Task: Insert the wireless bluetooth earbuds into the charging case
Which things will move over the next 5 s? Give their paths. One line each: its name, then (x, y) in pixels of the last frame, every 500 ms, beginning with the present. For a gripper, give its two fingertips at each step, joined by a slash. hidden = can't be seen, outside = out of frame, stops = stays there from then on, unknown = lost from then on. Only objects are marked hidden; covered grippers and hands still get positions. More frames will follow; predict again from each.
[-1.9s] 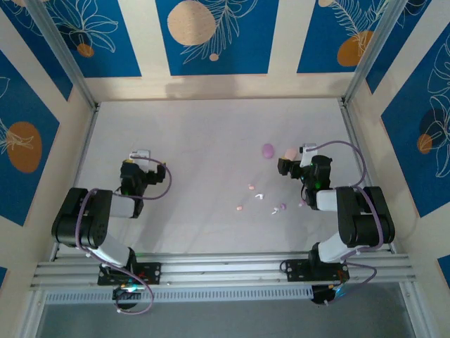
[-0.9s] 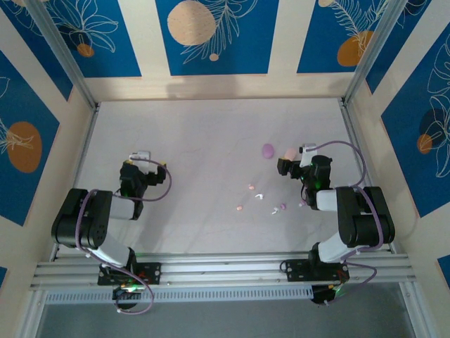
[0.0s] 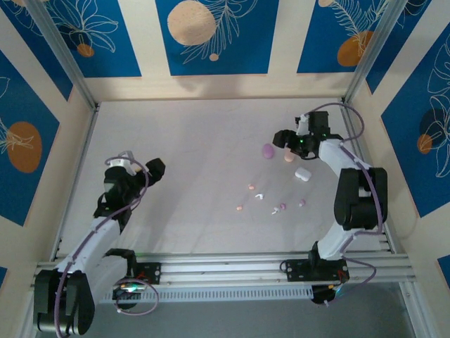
purple charging case: (268, 151) (268, 151) (268, 151) (267, 151) (254, 156) (237, 163) (227, 166) (228, 165) (229, 164) (230, 162) (232, 160)
robot's left gripper: (142, 169)/(160, 160) (145, 175)/(161, 166) (162, 182)/(179, 174) (200, 176)/(218, 173) (188, 166)/(207, 162) (195, 155)/(208, 153) (209, 156)/(221, 155) (219, 163)/(228, 162) (226, 163)/(228, 163) (226, 160)/(228, 159) (228, 159)/(230, 157)
robot's right gripper: (274, 141)/(288, 147) (260, 146)/(276, 148) (261, 151)/(275, 151) (262, 152)/(271, 152) (241, 156)/(248, 153) (228, 169)/(230, 161) (223, 175)/(224, 166) (222, 169)/(224, 159) (224, 172)/(228, 159) (230, 173)/(234, 158) (231, 168)/(234, 156)

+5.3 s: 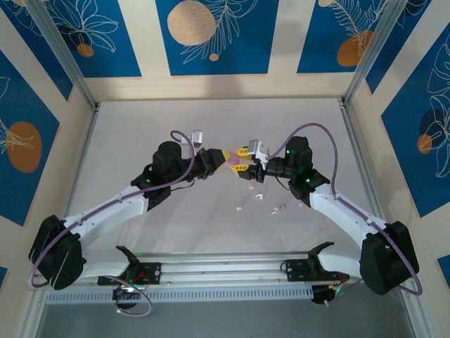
purple charging case: (232, 159) (230, 162) (228, 165) stops
robot's left gripper: (228, 158)/(230, 157) (225, 155)/(232, 159) (224, 164)/(228, 176) (225, 163)/(229, 176) (225, 164)/(229, 178) (225, 164)/(229, 176) (227, 165)/(230, 175) (228, 167)/(230, 175) (229, 170)/(230, 178) stops
robot's right gripper: (232, 165)/(235, 156) (232, 168)/(233, 159) (233, 171)/(232, 163) (231, 173)/(230, 165) (231, 172)/(230, 163) (231, 172)/(230, 164) (232, 173)/(231, 164) (233, 174)/(232, 163) (233, 165)/(234, 153) (231, 162)/(231, 159) (229, 163)/(229, 160)

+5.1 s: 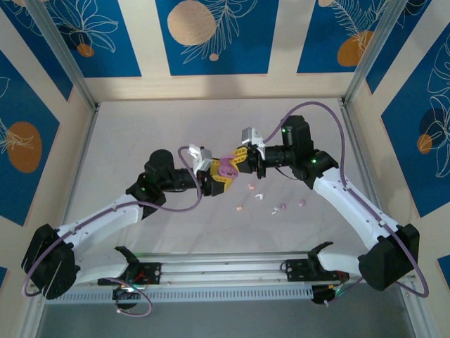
purple charging case: (228, 168) (227, 167) (224, 164) (219, 159) stops
purple earbud: (302, 203) (302, 203) (302, 203) (302, 203) (302, 203) (302, 203) (301, 202) (298, 202) (295, 201) stops
robot's left gripper: (230, 169)/(233, 180) (230, 171)/(232, 179) (224, 168)/(228, 176) (222, 161)/(226, 169) (221, 162)/(225, 170) stops
robot's right gripper: (229, 163)/(229, 160) (229, 164)/(231, 153) (250, 146)/(260, 138) (287, 189)/(294, 196) (285, 200)/(292, 205) (302, 193)/(309, 199) (300, 197)/(307, 203) (297, 198)/(302, 203) (291, 196)/(297, 202) (290, 194)/(296, 199) (291, 192)/(297, 196)

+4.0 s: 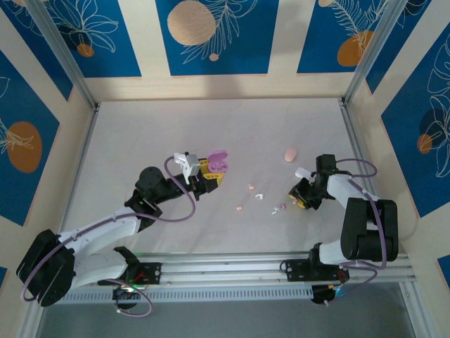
purple earbud: (295, 201) (294, 201) (293, 200) (292, 200) (293, 200) (293, 199) (285, 190) (274, 177) (265, 165) (260, 157) (251, 158)
robot's right gripper: (291, 196)/(297, 202) (290, 194)/(296, 199) (291, 192)/(297, 196) (290, 196)/(296, 198) (290, 193)/(296, 196) (290, 195)/(295, 197) (290, 196)/(295, 197) (288, 193)/(292, 194) (262, 159)/(263, 162) (259, 151)/(259, 153) (250, 150)/(250, 153)

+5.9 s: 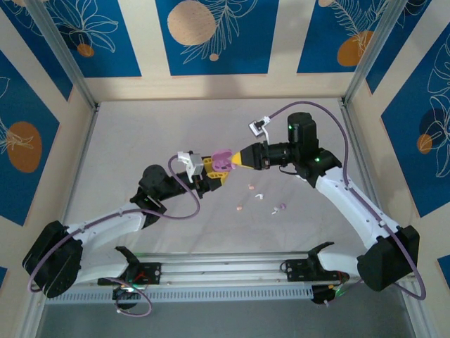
robot's right gripper: (232, 160)/(232, 161) (229, 159)/(229, 159) (228, 159)/(229, 160) (226, 159)/(228, 159) (226, 160)/(228, 160) (226, 160)/(229, 160) (227, 158)/(232, 158) (252, 148)/(259, 149) (286, 190)/(292, 196) (279, 200)/(286, 205) (277, 202)/(284, 207)

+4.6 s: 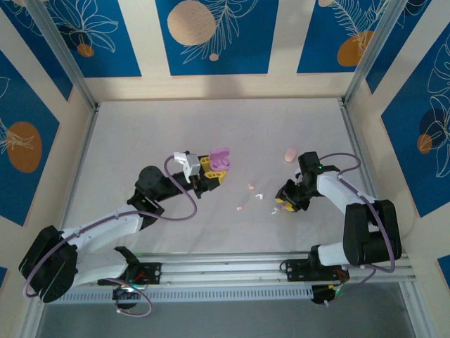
purple earbud: (283, 206) (282, 206) (282, 205) (281, 204) (279, 201) (279, 201) (279, 201) (275, 198) stops
robot's right gripper: (278, 201)/(285, 206) (277, 202)/(284, 207) (277, 204)/(284, 209) (278, 200)/(285, 205) (275, 192)/(282, 196) (279, 191)/(287, 196) (276, 198)/(283, 204) (273, 193)/(280, 198) (270, 187)/(276, 192) (273, 190)/(279, 194) (270, 193)/(275, 196)

